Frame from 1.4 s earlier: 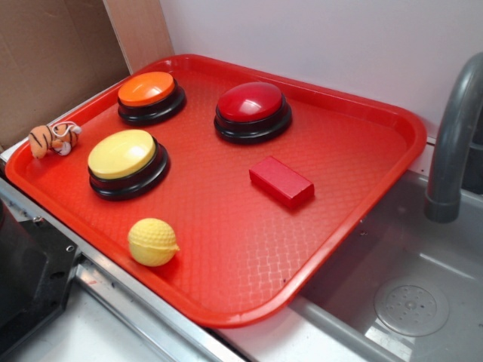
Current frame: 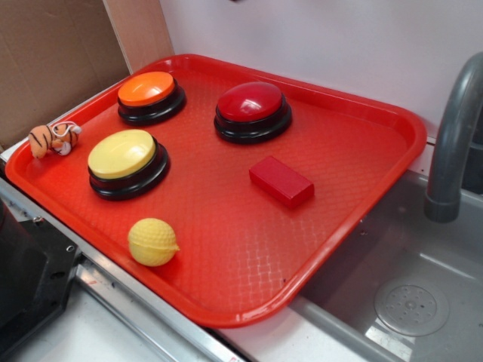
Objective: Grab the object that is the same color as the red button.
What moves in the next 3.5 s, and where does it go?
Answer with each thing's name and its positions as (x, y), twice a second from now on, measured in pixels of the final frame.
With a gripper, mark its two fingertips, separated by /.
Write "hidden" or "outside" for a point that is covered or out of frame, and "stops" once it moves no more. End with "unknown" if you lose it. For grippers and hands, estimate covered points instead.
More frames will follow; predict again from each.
red rectangular block: (281, 182) (281, 182) (281, 182) (281, 182) (282, 184) (266, 159) (237, 115) (208, 71)
robot's right gripper: outside/(246, 8) (242, 58)/(230, 96) (260, 123)/(224, 157) (280, 166)/(245, 195) (291, 177)/(253, 209) (289, 186)/(253, 224) (265, 192)/(243, 221) (192, 102)/(188, 116)

